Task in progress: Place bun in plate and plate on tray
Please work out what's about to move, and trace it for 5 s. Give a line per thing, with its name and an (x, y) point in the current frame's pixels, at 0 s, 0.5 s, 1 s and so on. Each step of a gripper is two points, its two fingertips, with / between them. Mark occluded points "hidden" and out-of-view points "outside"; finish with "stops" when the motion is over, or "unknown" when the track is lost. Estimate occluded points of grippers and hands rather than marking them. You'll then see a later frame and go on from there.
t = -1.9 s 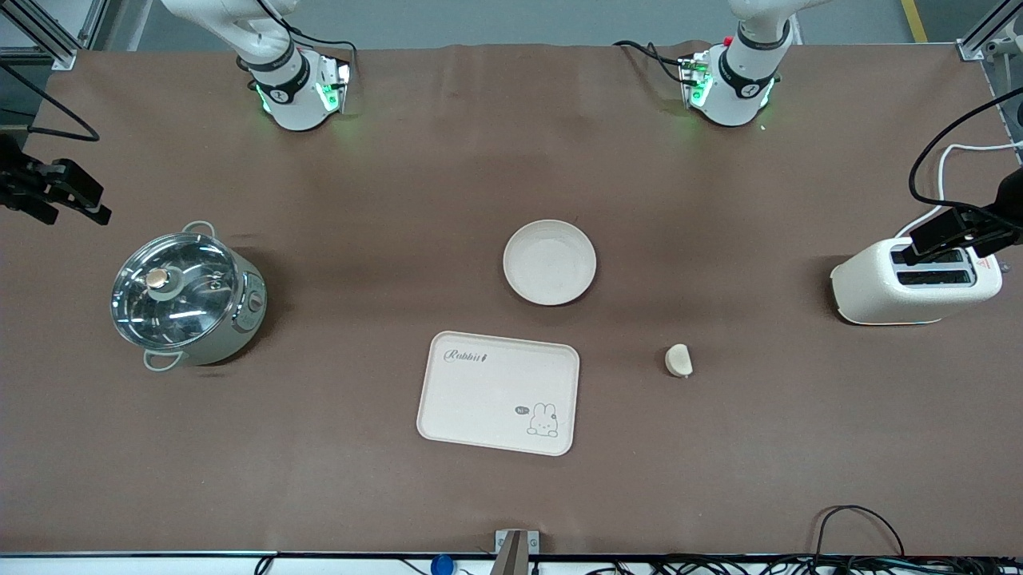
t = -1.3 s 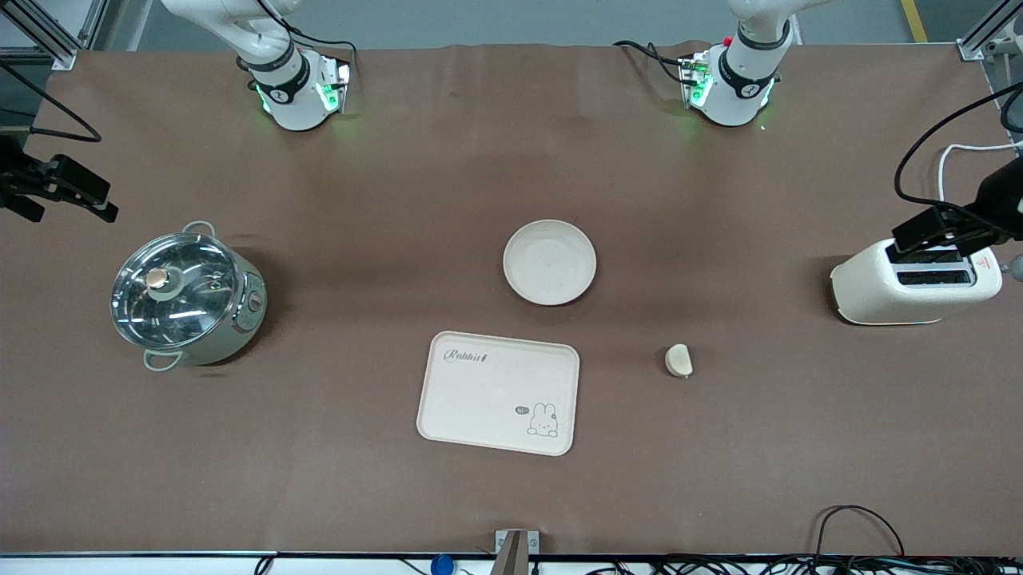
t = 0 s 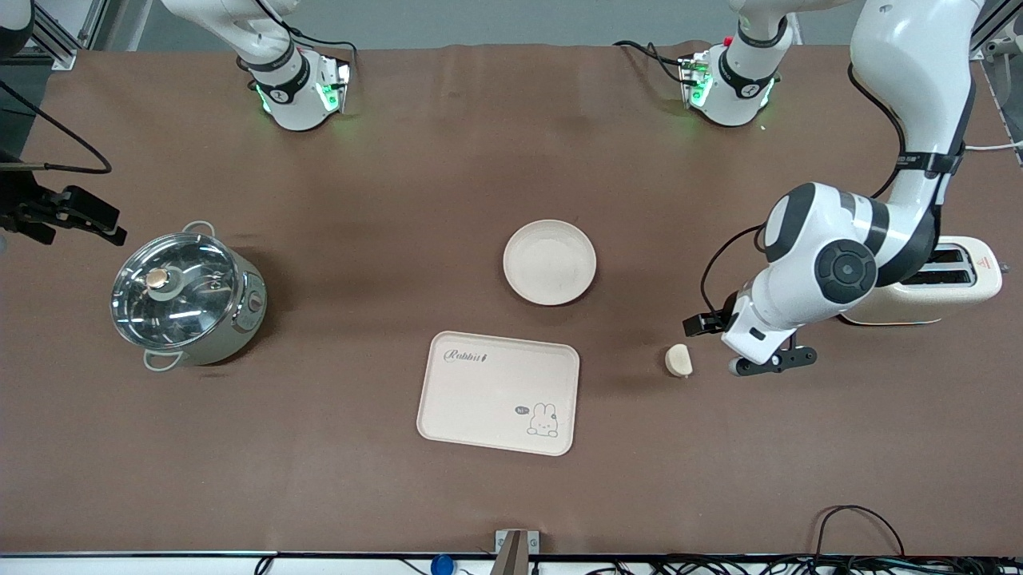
small white bun: (679, 361) (679, 361) (679, 361) (679, 361) (681, 364) hidden hidden hidden hidden hidden (566, 275)
robot's left gripper: (692, 332)/(737, 324) (674, 328)/(717, 323) (665, 330)/(707, 326) (668, 355)/(709, 352) (666, 368)/(705, 365) (665, 366)/(675, 365) (604, 320)/(609, 319) (561, 272)/(565, 271) (546, 248)/(550, 248) (541, 255)/(563, 250) (576, 287)/(616, 268)
robot's right gripper: (56, 238)/(122, 239) (77, 241)/(125, 241) (86, 242)/(125, 242) (90, 243)/(122, 243) (89, 243)/(122, 242) (82, 243)/(121, 242) (74, 244)/(117, 242) (74, 244)/(118, 242) (94, 245)/(143, 240) (249, 275)/(301, 272) (387, 274)/(429, 273)

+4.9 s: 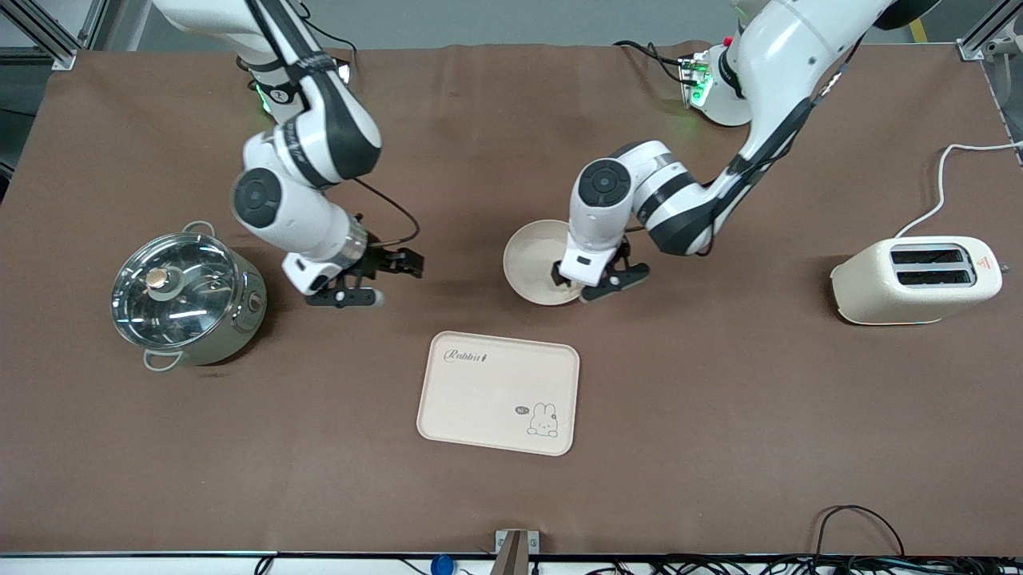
small white bun: (566, 275) (566, 275) (566, 275) (565, 281) (553, 317) (525, 380) (511, 411) stops
round cream plate: (550, 262) (550, 262) (550, 262) (550, 268) (538, 303) (510, 366) (496, 396) stops
robot's left gripper: (568, 283)/(607, 266) (646, 313)/(688, 288) (782, 340)/(831, 321) (850, 317)/(903, 304) (901, 272)/(967, 264) (910, 247)/(981, 243) (892, 221)/(970, 221) (898, 225)/(969, 223) (885, 215)/(957, 214) (893, 213)/(966, 215) (898, 210)/(972, 214)
robot's right gripper: (375, 275)/(418, 274) (453, 267)/(492, 267) (489, 262)/(517, 264) (507, 262)/(510, 262) (499, 291)/(500, 291) (455, 359)/(457, 360) (445, 390)/(455, 393) (352, 408)/(395, 413) (208, 386)/(258, 391) (87, 290)/(148, 291) (79, 187)/(141, 185)

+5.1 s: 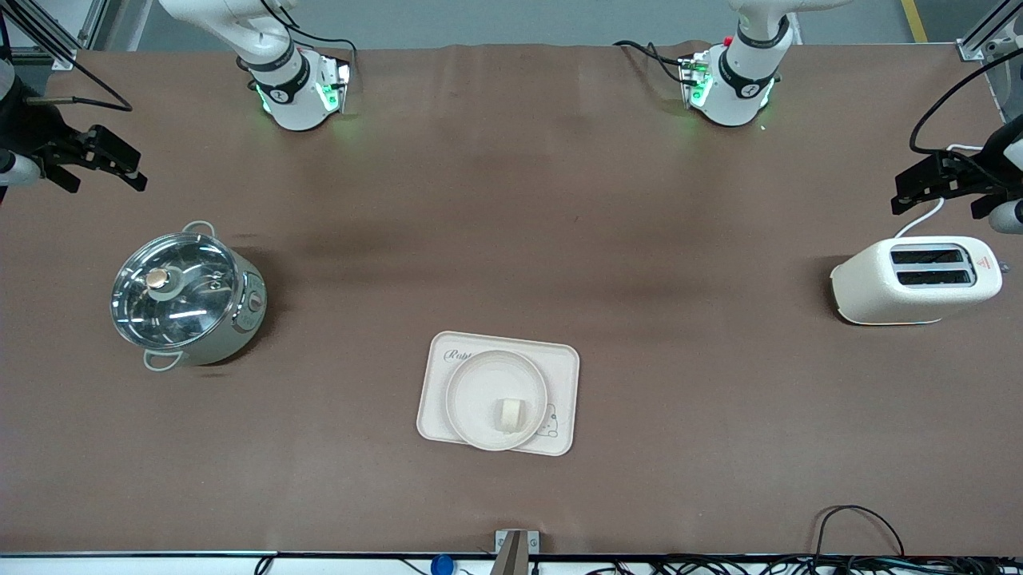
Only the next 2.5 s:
robot's right gripper: (79, 187)/(142, 186) (50, 208)/(119, 208) (37, 238)/(109, 239) (28, 237)/(101, 239) (37, 238)/(109, 238) (40, 235)/(112, 235)

